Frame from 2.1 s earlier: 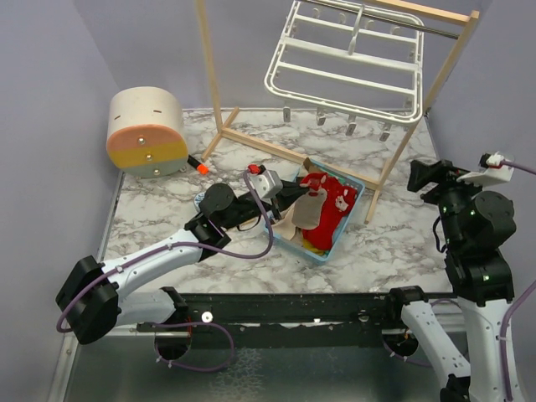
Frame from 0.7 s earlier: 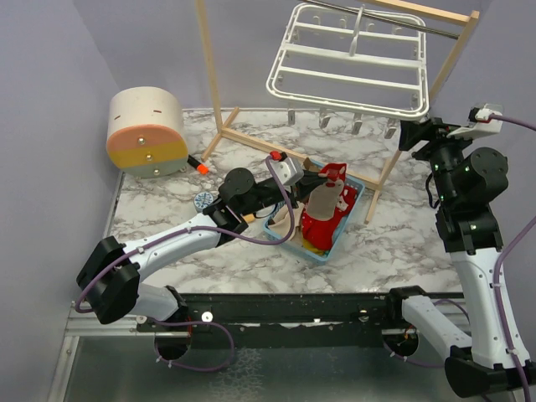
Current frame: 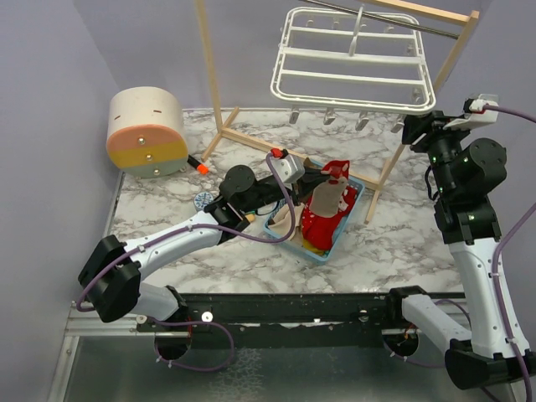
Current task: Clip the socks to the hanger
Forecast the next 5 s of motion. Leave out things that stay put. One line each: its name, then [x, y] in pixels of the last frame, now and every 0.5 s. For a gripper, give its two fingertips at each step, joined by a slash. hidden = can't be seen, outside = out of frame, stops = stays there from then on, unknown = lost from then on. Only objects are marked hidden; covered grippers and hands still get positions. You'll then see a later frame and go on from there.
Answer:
robot's right gripper: [408, 110]/[424, 112] [414, 106]/[419, 106] [413, 110]/[416, 110] [388, 115]/[393, 114] [394, 131]/[414, 129] [403, 143]/[431, 144] [388, 131]/[415, 129] [386, 125]/[411, 123] [389, 121]/[407, 120] [392, 119]/[403, 119] [391, 119]/[408, 119]

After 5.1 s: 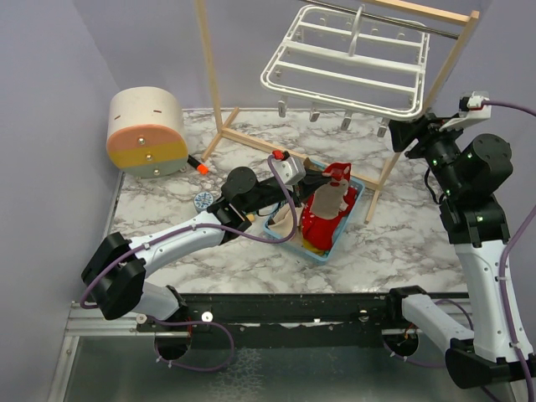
robot's right gripper: [392, 119]/[410, 118] [400, 117]/[415, 118] [400, 117]/[416, 118] [406, 115]/[427, 118] [412, 112]/[435, 116] [405, 111]/[429, 113] [410, 128]/[440, 131] [401, 135]/[431, 133] [398, 125]/[426, 122] [395, 118]/[421, 116] [400, 113]/[422, 111]

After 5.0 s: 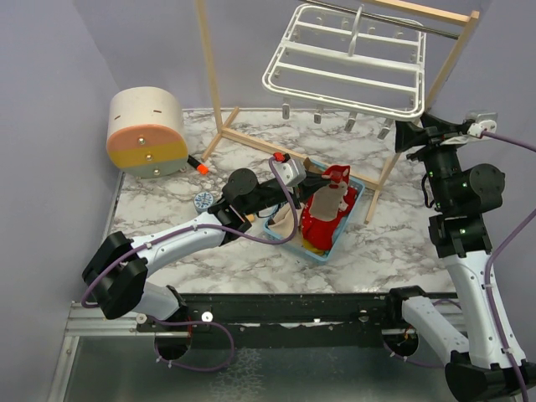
beige sock with red cuff: [329, 194] [329, 194] [329, 194] [328, 195] [325, 199] [321, 209] [321, 213] stops
robot's left gripper: [330, 178]/[330, 178] [330, 178]/[330, 178] [330, 178]/[330, 178] [329, 179]/[329, 179] [325, 182]/[325, 182] [321, 192]/[321, 192] [324, 198]/[324, 198] stops
robot's right gripper: [400, 113]/[422, 111] [402, 110]/[416, 109] [407, 107]/[412, 107] [408, 115]/[410, 115] [414, 150]/[442, 150] [397, 175]/[421, 184] [397, 159]/[418, 166] [409, 155]/[443, 158] [406, 134]/[440, 135] [406, 120]/[438, 121] [404, 113]/[432, 113]

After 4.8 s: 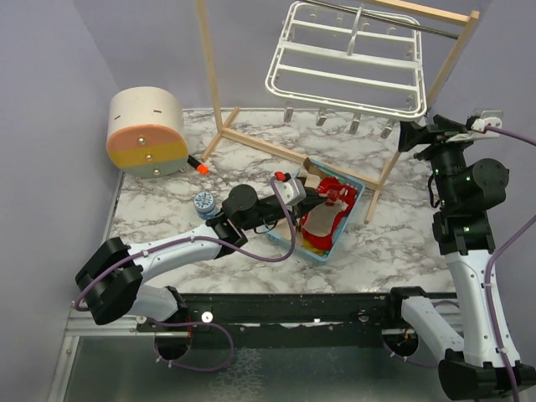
beige sock with red cuff: [323, 213] [323, 213] [323, 213] [323, 213] [323, 213] [323, 213] [338, 198] [357, 179] [372, 168] [383, 167] [385, 167]
robot's left gripper: [327, 196]/[327, 196] [327, 196]/[327, 196] [327, 196]/[327, 196] [327, 196]/[327, 196] [327, 196]/[327, 196] [327, 196]/[327, 196] [331, 191]/[331, 191] [359, 160]/[359, 160] [373, 149]/[373, 149] [385, 146]/[385, 146] [386, 147]/[386, 147]
robot's right gripper: [405, 115]/[436, 114] [403, 112]/[430, 111] [404, 110]/[427, 109] [407, 107]/[426, 106] [408, 106]/[422, 105] [411, 106]/[419, 105] [413, 101]/[421, 101] [416, 99]/[422, 99] [414, 108]/[420, 109] [410, 114]/[416, 115] [409, 117]/[415, 117]

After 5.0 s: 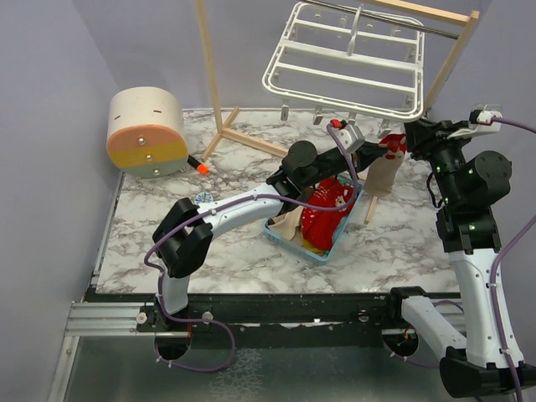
robot's right gripper: [409, 117]/[415, 117] [407, 120]/[413, 120] [407, 121]/[414, 121] [409, 120]/[415, 121] [407, 121]/[413, 121] [404, 122]/[410, 123] [404, 122]/[410, 123] [402, 122]/[408, 123] [400, 122]/[405, 123] [399, 122]/[407, 124] [393, 126]/[409, 129]

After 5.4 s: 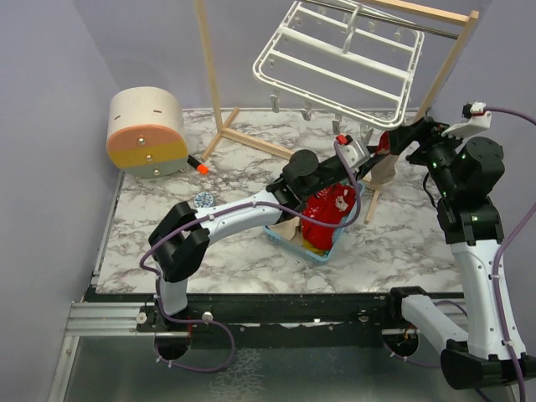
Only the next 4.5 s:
beige sock with red cuff: [384, 160] [381, 157] [377, 153] [389, 159] [394, 156] [397, 152] [387, 152] [390, 152] [386, 157] [385, 157]
robot's left gripper: [381, 148]/[384, 153] [366, 142]/[380, 166] [308, 172]/[327, 204] [260, 188]/[286, 209] [261, 197]/[287, 216] [256, 195]/[283, 213] [255, 195]/[282, 213] [256, 193]/[283, 210] [274, 189]/[299, 208] [258, 191]/[285, 206]
robot's right gripper: [391, 126]/[416, 131] [396, 132]/[426, 138] [394, 173]/[423, 173] [353, 211]/[369, 213] [319, 222]/[334, 225] [315, 218]/[327, 221] [321, 224]/[325, 225] [327, 200]/[327, 200] [329, 211]/[329, 211] [331, 206]/[331, 206]

